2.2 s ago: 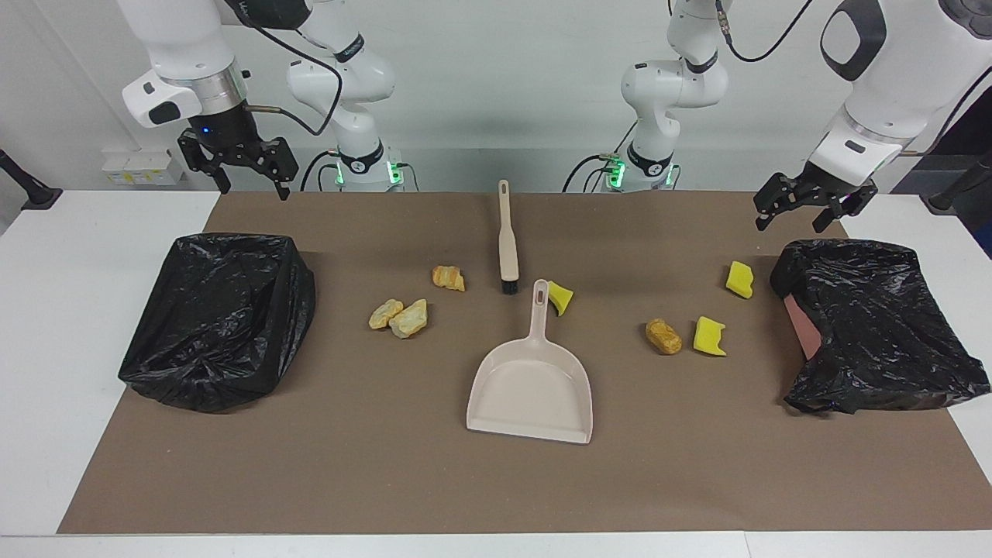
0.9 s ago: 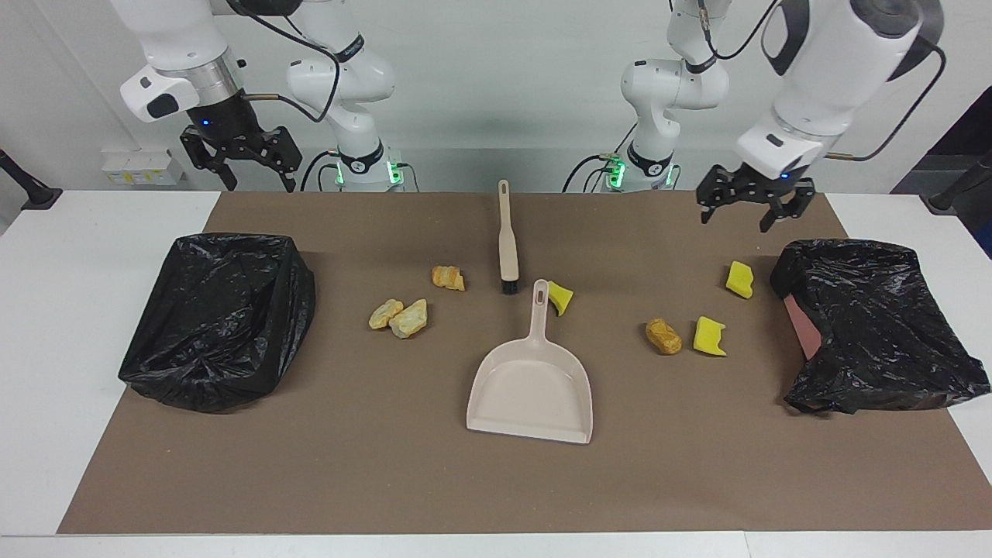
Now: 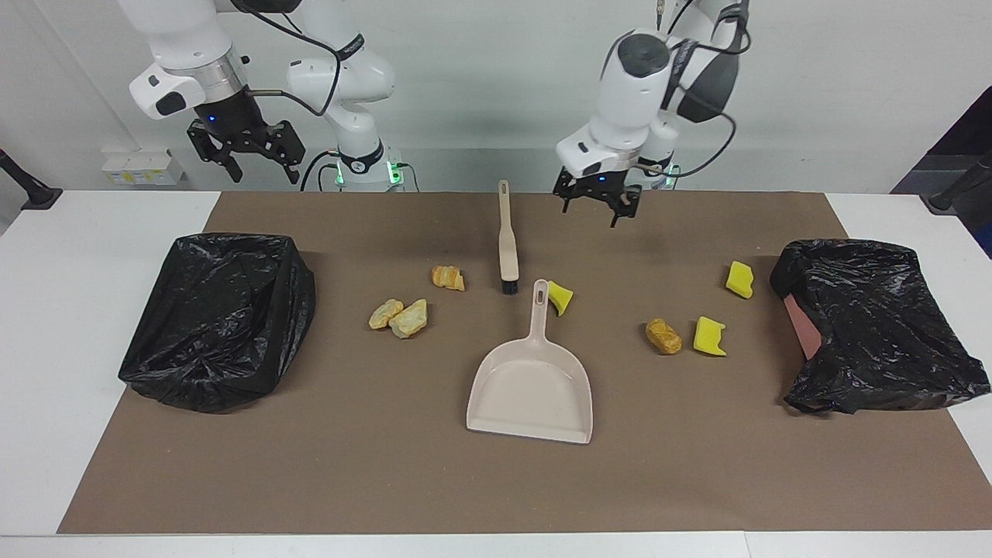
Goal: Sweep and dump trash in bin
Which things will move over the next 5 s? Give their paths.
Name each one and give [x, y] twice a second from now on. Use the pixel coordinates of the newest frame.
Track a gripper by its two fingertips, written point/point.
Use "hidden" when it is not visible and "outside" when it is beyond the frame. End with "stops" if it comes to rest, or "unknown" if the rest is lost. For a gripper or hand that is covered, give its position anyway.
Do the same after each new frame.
beige hand brush: [507, 239] [507, 239] [507, 239] [509, 239] [526, 237] [597, 264] [690, 287] [738, 271] [757, 265] [729, 287] [712, 303]
yellow sponge piece: [560, 296] [560, 296] [560, 296] [560, 296] [560, 296] [607, 329] [626, 345] stops
large yellow sponge piece: [708, 336] [708, 336] [708, 336] [708, 336] [708, 336] [708, 336] [708, 336] [708, 336] [708, 336] [704, 341] [692, 356]
yellow and green sponge piece: [739, 279] [739, 279] [739, 279] [739, 279] [739, 279] [739, 279] [739, 279] [739, 279] [737, 284] [720, 302] [695, 321]
robot's left gripper: [564, 211]/[607, 225] [502, 217]/[538, 228] [489, 214]/[523, 225] [500, 220]/[516, 224] [529, 210]/[539, 212] [593, 234]/[604, 234] [671, 259]/[683, 257] [737, 247]/[749, 244] [734, 238]/[744, 235] [710, 274]/[720, 272] [690, 279]/[701, 278]
robot's right gripper: [240, 178]/[294, 180] [242, 178]/[295, 180] [245, 177]/[297, 179] [245, 178]/[297, 179] [246, 177]/[298, 178] [254, 176]/[306, 177] [333, 205]/[385, 203] [437, 251]/[483, 256] [498, 284]/[541, 291] [516, 295]/[559, 301] [519, 303]/[556, 308]

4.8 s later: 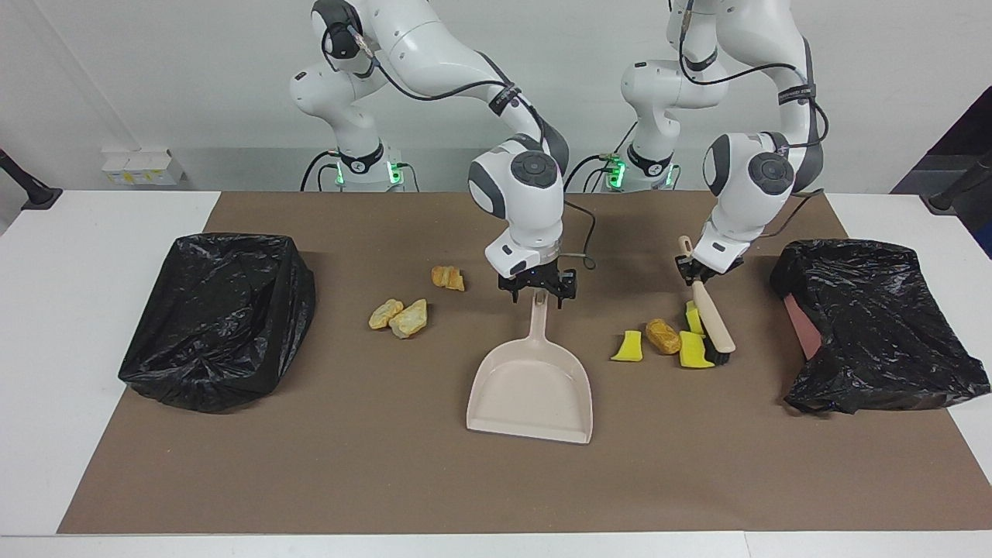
beige hand brush: [707, 302] [722, 305] [740, 315] [708, 319] [684, 316] [643, 311] [600, 292] [633, 306] [678, 318] [658, 315] [605, 290]
beige dustpan: [530, 380] [531, 380] [544, 382] [547, 333] [540, 304] [563, 304] [563, 304] [563, 304] [544, 310] [485, 312] [371, 305]
yellow sponge piece: [628, 347] [628, 347] [628, 347] [628, 347] [621, 346] [591, 342] [553, 324] [553, 324] [525, 330] [455, 330] [333, 323]
large yellow sponge piece: [694, 352] [688, 363] [688, 363] [679, 364] [659, 361] [618, 350] [572, 330] [572, 329] [547, 337] [480, 341] [360, 334]
yellow and green sponge piece: [696, 318] [694, 326] [708, 330] [685, 325] [669, 324] [628, 312] [579, 293] [593, 303] [566, 299] [512, 302] [401, 295]
golden brown nugget: [663, 335] [659, 336] [659, 336] [656, 335] [644, 333] [606, 320] [555, 299] [555, 299] [533, 304] [472, 304] [359, 296]
robot's left gripper: [689, 283]/[700, 282] [711, 280]/[722, 280] [727, 291]/[738, 291] [697, 298]/[708, 299] [676, 296]/[687, 297] [635, 288]/[646, 290] [593, 266]/[604, 269] [622, 280]/[633, 281] [665, 295]/[675, 295] [645, 292]/[655, 292] [575, 263]/[585, 262]
robot's right gripper: [517, 301]/[558, 306] [529, 307]/[546, 309] [525, 307]/[540, 306] [485, 273]/[498, 265] [469, 273]/[475, 261] [494, 277]/[499, 266] [494, 277]/[499, 266] [494, 277]/[499, 266] [471, 276]/[478, 264] [406, 265]/[417, 254] [290, 258]/[304, 246]

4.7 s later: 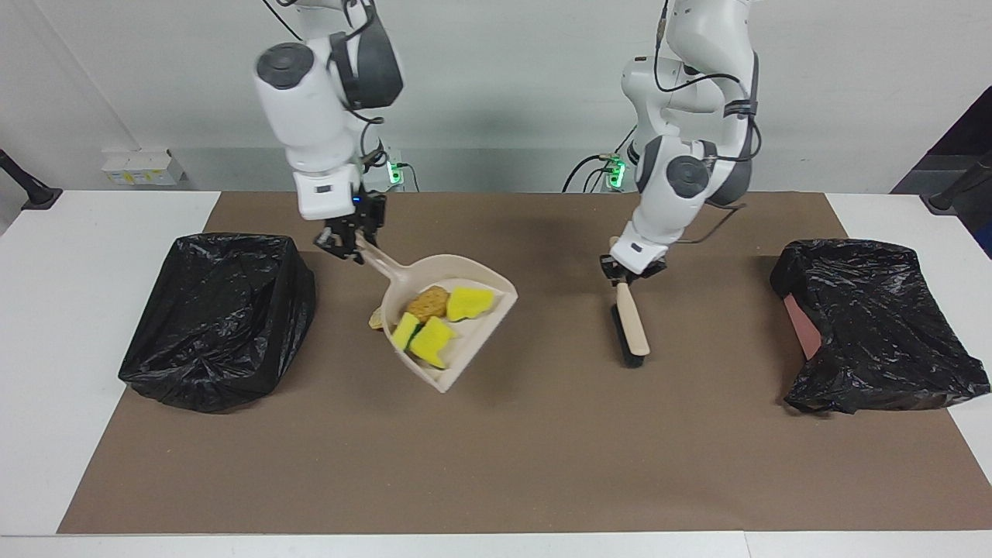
beige hand brush: [628, 310] [585, 272] [563, 250] stops
beige dustpan: [442, 313] [307, 298] [208, 276] [172, 256] [158, 247] [144, 239] [160, 201] [254, 217] [366, 254] [448, 310] [509, 367]
yellow sponge piece: [405, 330] [268, 316] [171, 292] [163, 264] [186, 255] [204, 259] [195, 272] stops
large yellow sponge piece: [431, 343] [296, 325] [200, 303] [186, 282] [201, 276] [212, 278] [206, 289] stops
yellow and green sponge piece: [470, 302] [339, 288] [245, 267] [230, 256] [243, 261] [251, 267] stops
golden brown nugget: [428, 304] [296, 290] [202, 269] [195, 251] [219, 247] [233, 250] stops
robot's left gripper: [613, 284]/[624, 284] [551, 240]/[562, 239] [548, 232]/[560, 230] [553, 259]/[589, 252] [597, 306]/[636, 300] [676, 311]/[719, 309] [739, 280]/[786, 280] [758, 239]/[809, 238] [768, 217]/[819, 217] stops
robot's right gripper: [357, 261]/[369, 250] [224, 254]/[238, 242] [109, 223]/[124, 212] [63, 212]/[74, 198] [54, 220]/[58, 205] [38, 211]/[42, 195] [41, 157]/[47, 141] [144, 168]/[152, 154] [290, 188]/[302, 178] [379, 242]/[394, 234] [461, 288]/[478, 284]

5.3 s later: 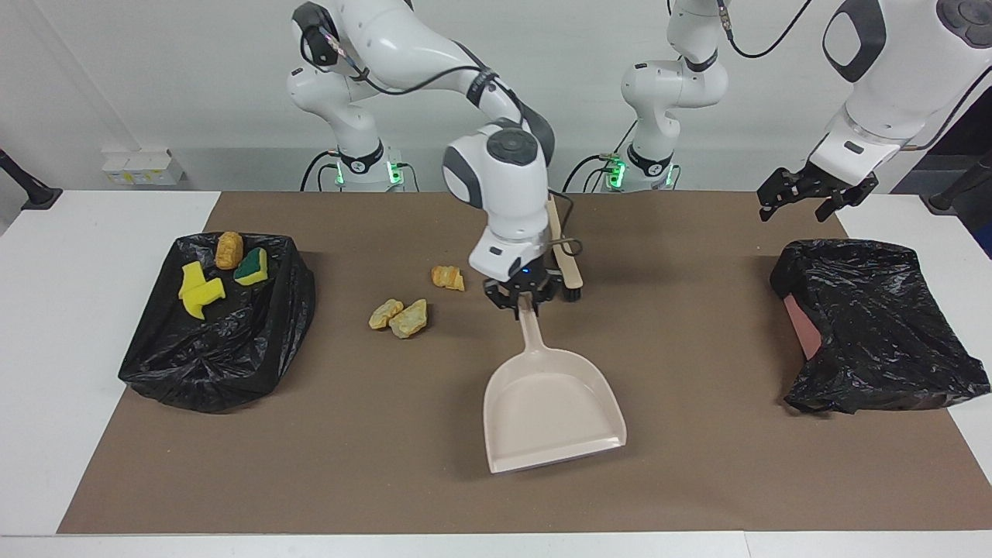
beige hand brush: [563, 246] [563, 246] [563, 246] [563, 246] [563, 246] [563, 246] [562, 246] [560, 246] [536, 244] [482, 246] [403, 263]
beige dustpan: [550, 400] [580, 403] [583, 401] [583, 401] [583, 401] [583, 401] [582, 401] [581, 400] [602, 404] [625, 403] [618, 375]
robot's left gripper: [767, 217]/[819, 216] [767, 217]/[819, 216] [767, 217]/[819, 217] [754, 237]/[809, 239] [673, 286]/[725, 289] [608, 326]/[656, 327] [572, 337]/[617, 338] [561, 342]/[586, 342] [579, 346]/[594, 346] [632, 337]/[648, 340] [654, 319]/[667, 328]
robot's right gripper: [514, 317]/[531, 314] [557, 327]/[571, 326] [551, 324]/[584, 321] [545, 276]/[589, 270] [537, 223]/[575, 215] [529, 214]/[564, 205] [538, 217]/[562, 211] [544, 217]/[553, 215] [524, 213]/[534, 211] [467, 205]/[479, 203] [392, 223]/[405, 223]

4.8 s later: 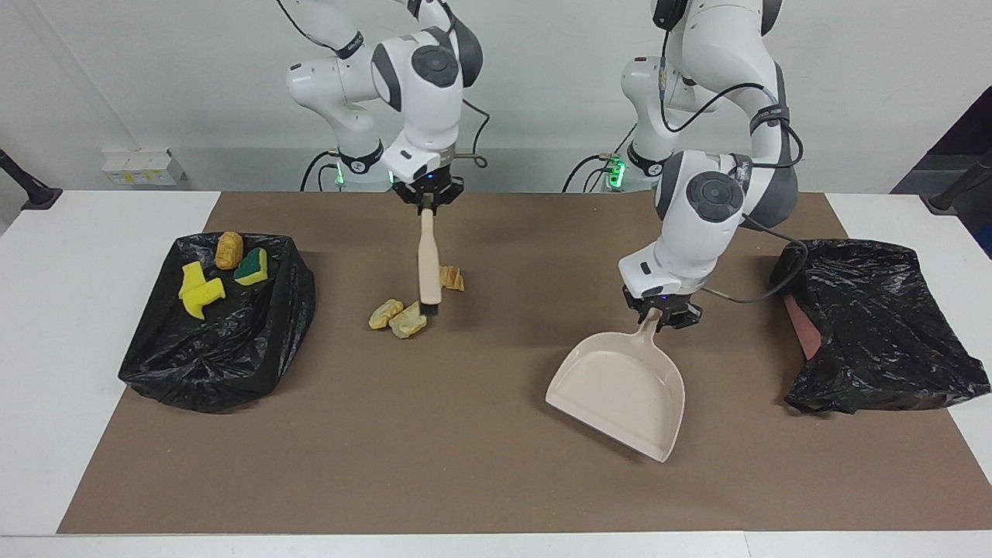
beige hand brush: [428, 254] [361, 277] [366, 292] [406, 293] [430, 288] [410, 286] [446, 283] [485, 268] [445, 258] [452, 256] [479, 251]
beige dustpan: [620, 386] [614, 357] [590, 327] [559, 301] [540, 290] [534, 287] [531, 284] [529, 285] [532, 283] [528, 277] [535, 286]
orange croissant piece: [448, 277] [448, 277] [448, 277] [448, 277] [448, 277] [448, 277] [451, 276] [455, 272] [456, 271] [481, 266] [511, 269]
small bread slice: [384, 313] [384, 313] [390, 312] [427, 304] [459, 305] [465, 308] [475, 295] [509, 287] [520, 283] [517, 277] [526, 285]
pale bread chunk: [409, 319] [409, 319] [411, 319] [449, 316] [479, 317] [484, 319] [490, 314] [525, 308] [534, 305] [530, 299] [537, 307]
robot's left gripper: [644, 321]/[658, 328] [666, 315]/[675, 327] [649, 305]/[654, 317] [611, 280]/[614, 292] [588, 268]/[591, 278] [585, 267]/[588, 278] stops
robot's right gripper: [419, 213]/[430, 214] [351, 236]/[364, 236] [349, 255]/[361, 254] [400, 255]/[411, 254] [432, 251]/[443, 249] [393, 244]/[405, 243] [429, 250]/[440, 248] [473, 230]/[483, 227] [418, 214]/[429, 212] [436, 218]/[446, 217] [479, 215]/[489, 213]

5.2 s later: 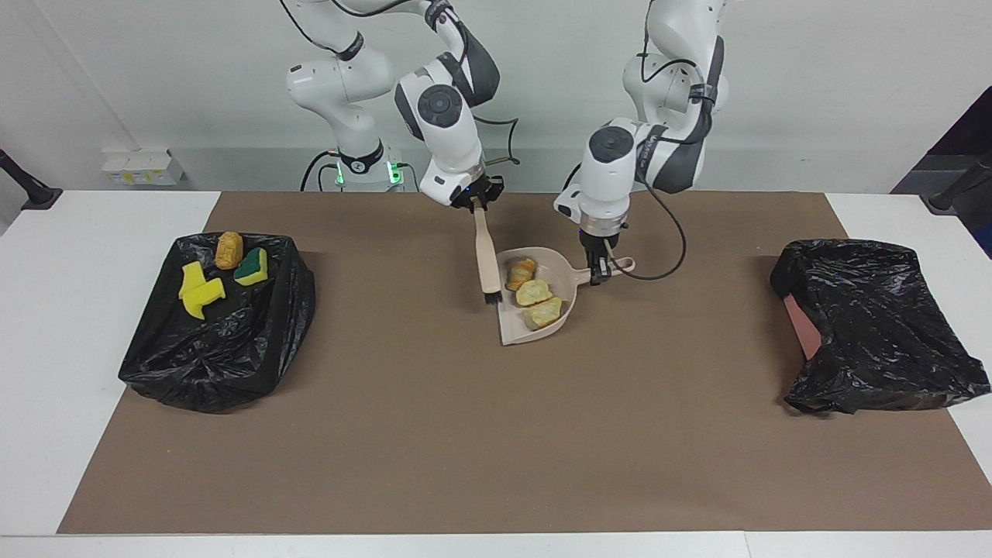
beige hand brush: [485, 248] [474, 231] [512, 227] [526, 235] stops
beige dustpan: [541, 293] [589, 320] [641, 322] [707, 315] [793, 303] [874, 290] [921, 297] [943, 296] [962, 288] [906, 304] [837, 318]
orange croissant piece: [521, 273] [566, 297] [615, 298] [676, 290] [757, 278] [832, 268] [863, 279] [837, 298] [828, 302] [828, 302] hidden
small bread slice: [533, 291] [582, 319] [636, 321] [701, 313] [788, 301] [866, 288] [895, 300] [861, 327] [848, 338] [848, 338] hidden
pale bread chunk: [543, 313] [595, 342] [651, 347] [720, 340] [809, 327] [890, 313] [924, 321] [898, 337] stops
robot's left gripper: [591, 273]/[594, 284] [643, 299]/[648, 310] [703, 296]/[710, 309] [770, 288]/[779, 301] [858, 278]/[867, 291] [961, 252]/[973, 264] outside outside outside outside [881, 262]/[897, 273]
robot's right gripper: [473, 210]/[483, 208] [465, 189]/[477, 188] [509, 192]/[519, 192] [519, 203]/[529, 203] [519, 206]/[529, 206] [515, 208]/[531, 207] [508, 208]/[543, 205] [500, 220]/[539, 218] [461, 229]/[504, 228] [410, 236]/[458, 236] [341, 224]/[393, 227]

